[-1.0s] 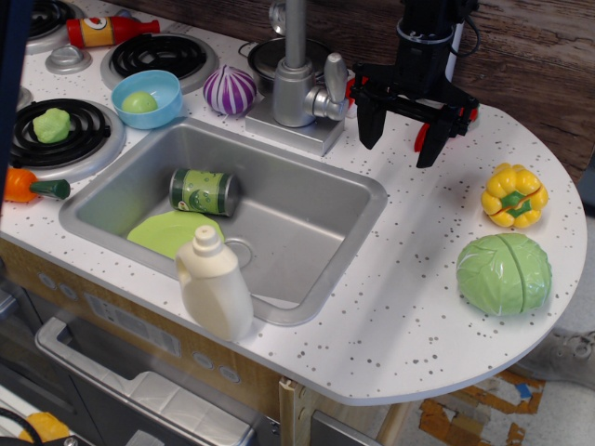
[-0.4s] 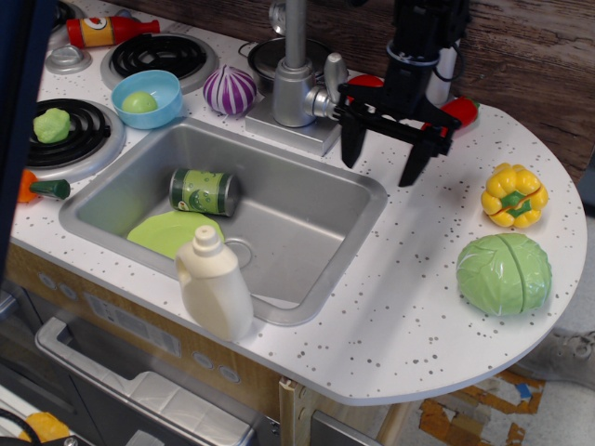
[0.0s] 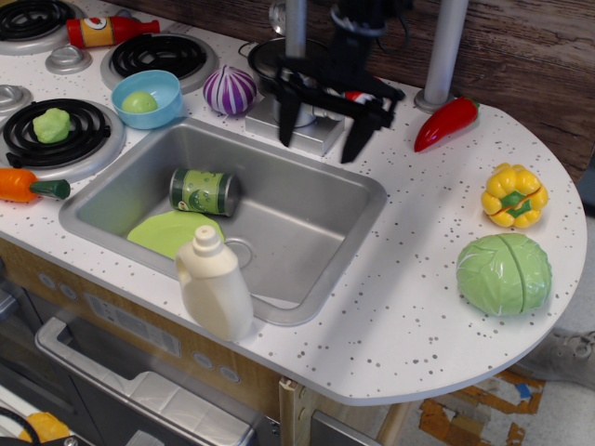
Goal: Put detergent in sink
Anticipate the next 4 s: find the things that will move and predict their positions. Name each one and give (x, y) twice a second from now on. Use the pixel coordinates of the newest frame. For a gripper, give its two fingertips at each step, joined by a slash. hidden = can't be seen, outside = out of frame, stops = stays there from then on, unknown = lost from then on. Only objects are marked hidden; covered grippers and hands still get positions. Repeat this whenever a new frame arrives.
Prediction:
cream detergent bottle: (215, 286) (215, 286) (215, 286) (215, 286) (215, 286) (212, 263) (181, 173) (242, 193) (268, 206)
green can: (204, 192) (204, 192) (204, 192) (204, 192) (204, 192) (204, 192) (204, 192) (181, 194) (179, 194)
black robot gripper: (284, 146)/(346, 163) (219, 147)/(284, 162) (196, 204)/(259, 196) (195, 243)/(253, 222) (193, 282)/(247, 248) (197, 264)/(241, 240) (167, 169)/(214, 154) (229, 190)/(267, 177) (254, 209)/(286, 193)

